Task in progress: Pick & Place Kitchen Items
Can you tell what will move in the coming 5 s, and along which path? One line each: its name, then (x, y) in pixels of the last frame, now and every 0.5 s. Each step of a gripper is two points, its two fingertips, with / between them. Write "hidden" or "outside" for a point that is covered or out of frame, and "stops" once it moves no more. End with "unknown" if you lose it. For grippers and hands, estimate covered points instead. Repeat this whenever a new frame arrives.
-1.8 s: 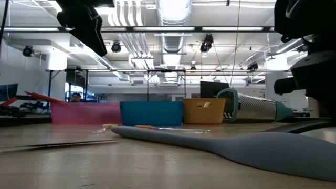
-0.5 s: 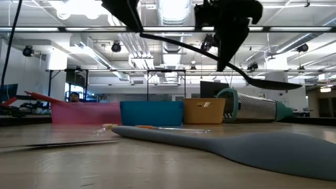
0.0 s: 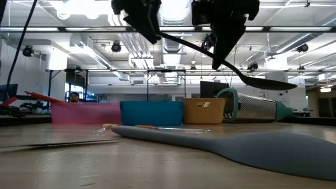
black serving spoon: (225, 63) (223, 62) (222, 61) (198, 61) (164, 51) (130, 44) (104, 60) (83, 81) (87, 88) (85, 90) (71, 104)
robot's left gripper: (158, 38)/(154, 42) (154, 44)/(152, 45) (152, 44)/(150, 44) (135, 39)/(135, 39) (106, 34)/(106, 34) (82, 33)/(82, 33) (57, 44)/(57, 44) (45, 58)/(45, 58) (52, 66)/(51, 66) (46, 72)/(44, 74) (48, 75)/(41, 80)
robot's right gripper: (215, 66)/(215, 68) (214, 66)/(213, 67) (213, 65)/(212, 66) (212, 61)/(212, 68) (197, 51)/(198, 55) (197, 51)/(198, 54) (195, 50)/(197, 55) (191, 49)/(193, 53) stops

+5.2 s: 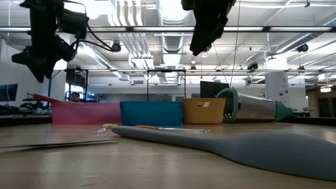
orange spatula with clear handle: (169, 129) (169, 129) (169, 129) (169, 129) (169, 129) (169, 129) (169, 129) (167, 129) (168, 105) (136, 40) (154, 54)
robot's left gripper: (48, 77)/(41, 81) (60, 68)/(58, 68) (77, 58)/(74, 52) (89, 58)/(84, 55) (80, 52)/(76, 49) (73, 51)/(69, 47) (69, 52)/(65, 49) stops
robot's right gripper: (192, 50)/(194, 54) (191, 50)/(195, 55) (192, 50)/(194, 54) (185, 43)/(184, 50) (159, 71)/(156, 74) (147, 98)/(143, 97) (143, 121)/(141, 119) (144, 135)/(145, 133) (155, 123)/(155, 123) (112, 12)/(113, 14) (146, 51)/(146, 51)

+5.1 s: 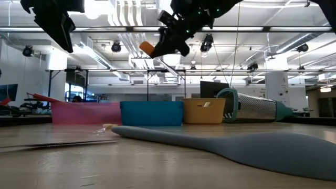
orange spatula with clear handle: (160, 61) (162, 88) (163, 104) hidden hidden hidden hidden hidden hidden hidden hidden
robot's left gripper: (71, 52)/(68, 50) (74, 52)/(72, 51) (74, 52)/(71, 51) (74, 52)/(71, 51) (74, 52)/(71, 51) (74, 52)/(72, 51) (70, 58)/(66, 56) (55, 62)/(46, 61) (66, 70)/(51, 68) (40, 65)/(24, 57) outside
robot's right gripper: (149, 54)/(149, 53) (149, 84)/(149, 83) (149, 104)/(148, 104) (150, 107)/(148, 106) (151, 99)/(147, 97) (165, 58)/(164, 59) (184, 22)/(184, 22) (198, 26)/(198, 26) (223, 43)/(223, 43) (224, 56)/(224, 56) (217, 50)/(217, 50)

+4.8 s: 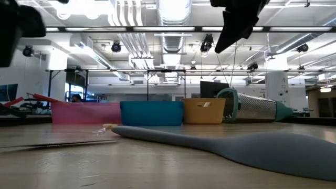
serrated metal knife: (39, 145) (39, 145) (43, 145) (46, 145) (50, 144) (83, 110) (117, 75) (150, 40) (169, 32) (183, 28) (196, 29)
robot's left gripper: (7, 62)/outside outside outside outside outside (8, 81)/(6, 81) (103, 44)/(104, 44) (146, 43)/(147, 43) (167, 38)/(168, 37) (181, 30)/(182, 30) (196, 28)/(197, 28)
robot's right gripper: (217, 52)/(217, 52) (219, 47)/(219, 47) (219, 46)/(219, 46) (219, 46)/(219, 46) (219, 46)/(219, 46) (219, 48)/(219, 48) (206, 39)/(206, 39) (202, 27)/(202, 28) (197, 23)/(201, 32) (196, 17)/(201, 28) (196, 18)/(201, 27)

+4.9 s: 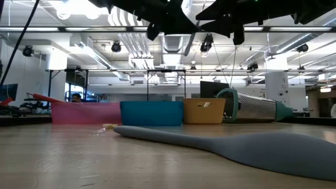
serrated metal knife: (195, 29) (198, 29) (200, 31) (200, 44) (205, 65) (205, 91) (205, 103) (205, 107) stops
robot's left gripper: (193, 30)/(194, 30) (197, 30)/(198, 29) (183, 36)/(189, 32) (156, 26)/(161, 22) (145, 21)/(150, 17) (134, 24)/(140, 22) (132, 25)/(138, 24) (132, 25)/(138, 24) (131, 26)/(137, 25) (131, 28)/(136, 27) (134, 30)/(132, 28)
robot's right gripper: (196, 18)/(201, 27) (198, 21)/(199, 22) (198, 27)/(199, 27) (200, 51)/(200, 50) (203, 68)/(203, 68) (201, 92)/(201, 92) (202, 100)/(202, 100) (202, 101)/(197, 100) (203, 86)/(196, 83) (202, 45)/(200, 42) (208, 1)/outside

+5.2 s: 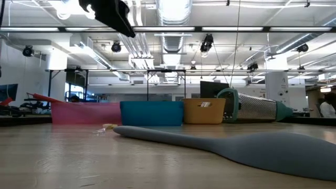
grey silicone spatula: (244, 149) (244, 149) (244, 149) (244, 149) (243, 148) (210, 116) (135, 53) (116, 67) (96, 82) (83, 92) (81, 97)
robot's left gripper: (133, 36)/(130, 35) (134, 59)/(122, 59) (134, 92)/(116, 95) (144, 113)/(125, 117) (139, 139)/(123, 143) (124, 104)/(116, 105) (102, 53)/(98, 54) (66, 61)/(64, 62) (58, 73)/(56, 75) (61, 87)/(60, 89) (64, 92)/(61, 97)

